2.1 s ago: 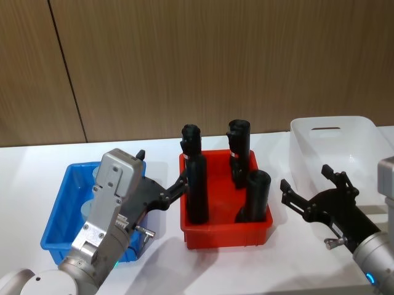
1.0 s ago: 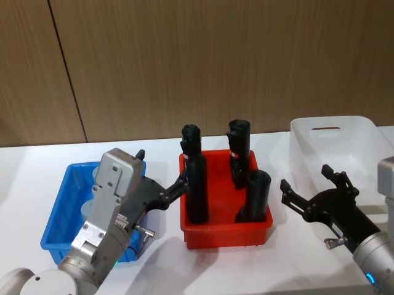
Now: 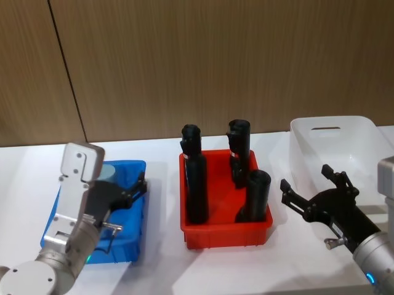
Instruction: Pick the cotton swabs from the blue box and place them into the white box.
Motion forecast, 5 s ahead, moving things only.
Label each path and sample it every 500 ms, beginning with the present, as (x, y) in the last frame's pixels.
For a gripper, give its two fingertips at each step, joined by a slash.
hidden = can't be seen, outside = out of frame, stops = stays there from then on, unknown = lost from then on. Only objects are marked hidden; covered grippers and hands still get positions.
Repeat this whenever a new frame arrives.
cotton swab jar with blue lid: hidden (97, 219) (97, 219) (97, 219) (97, 219) (97, 219) (96, 213) (105, 201) (130, 192) (154, 183) (184, 184)
robot's left gripper: (100, 168)/(140, 178) (75, 183)/(115, 188) (66, 195)/(105, 198) (66, 203)/(104, 204) (72, 208)/(108, 209) (78, 210)/(112, 211) (82, 209)/(106, 210) (88, 186)/(112, 190) (111, 170)/(134, 178) (141, 165)/(163, 177) (175, 166)/(194, 182)

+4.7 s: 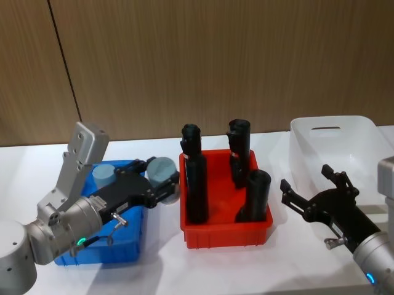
cotton swab jar with blue lid: (164, 180) (197, 187) (217, 198) (223, 203) (224, 204) (224, 205) (224, 205) (224, 205) (217, 208) stops
robot's left gripper: (155, 164)/(175, 178) (188, 168)/(206, 185) (212, 178)/(227, 196) (216, 182)/(231, 201) stops
robot's right gripper: (283, 181)/(323, 167) (283, 181)/(323, 167) (283, 181)/(323, 167) (283, 181)/(323, 167) (276, 186)/(314, 168) (264, 201)/(296, 175) (254, 220)/(278, 186) (231, 238)/(248, 197) (214, 238)/(230, 197) (206, 237)/(221, 195) (204, 231)/(217, 199)

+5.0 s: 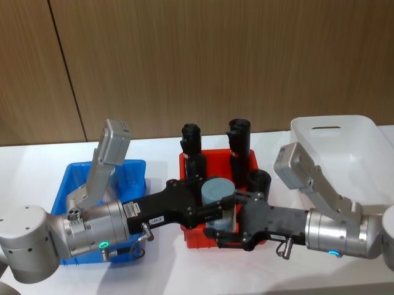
cotton swab jar with blue lid: (219, 206) (228, 204) (236, 201) (256, 192) (294, 174) (331, 155) (352, 172) (352, 179) (349, 174) stops
robot's left gripper: (217, 184)/(231, 202) (217, 184)/(231, 202) (213, 180)/(234, 208) (213, 180)/(234, 208) (213, 180)/(234, 208) (213, 180)/(234, 208) (213, 180)/(234, 208) (213, 180)/(234, 208) (208, 179)/(232, 206) (196, 176)/(224, 201) (182, 171)/(214, 194)
robot's right gripper: (204, 231)/(217, 199) (205, 226)/(215, 200) (209, 224)/(219, 199) (239, 213)/(250, 190) (278, 191)/(293, 171) (311, 168)/(330, 153) (335, 152)/(356, 141) (338, 150)/(370, 138) (328, 155)/(361, 142) (309, 166)/(343, 152) (294, 175)/(330, 160)

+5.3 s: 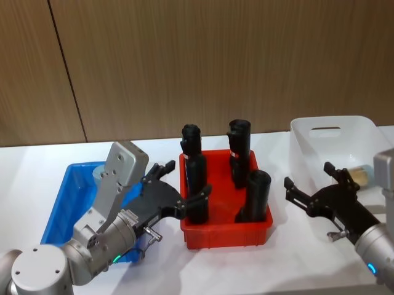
black cylindrical roll: (255, 199) (255, 199) (255, 199) (255, 199) (255, 199) (255, 199) (255, 199) (255, 199) (252, 198) (253, 184) (280, 146)
robot's left gripper: (173, 167)/(207, 190) (156, 161)/(193, 182) (142, 157)/(182, 175) stops
robot's right gripper: (286, 179)/(325, 164) (283, 181)/(322, 167) (283, 181)/(323, 167) (283, 182)/(322, 168) (274, 190)/(310, 174) (258, 195)/(292, 179) (246, 195)/(277, 178) (240, 191)/(265, 177) (242, 185)/(255, 178) (244, 165)/(256, 159) (275, 121)/(287, 116)

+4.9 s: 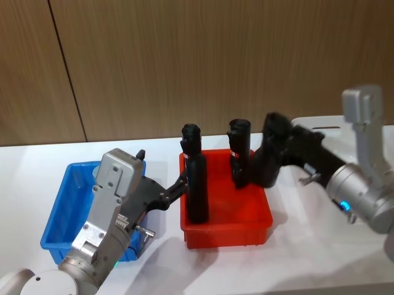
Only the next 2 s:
black cylindrical roll: (270, 151) (321, 126) (355, 138) (356, 164) (330, 175)
robot's right gripper: (266, 130)/(278, 124) (320, 104)/(333, 99) (351, 115)/(365, 110) (351, 138)/(367, 133) (343, 144)/(375, 136)

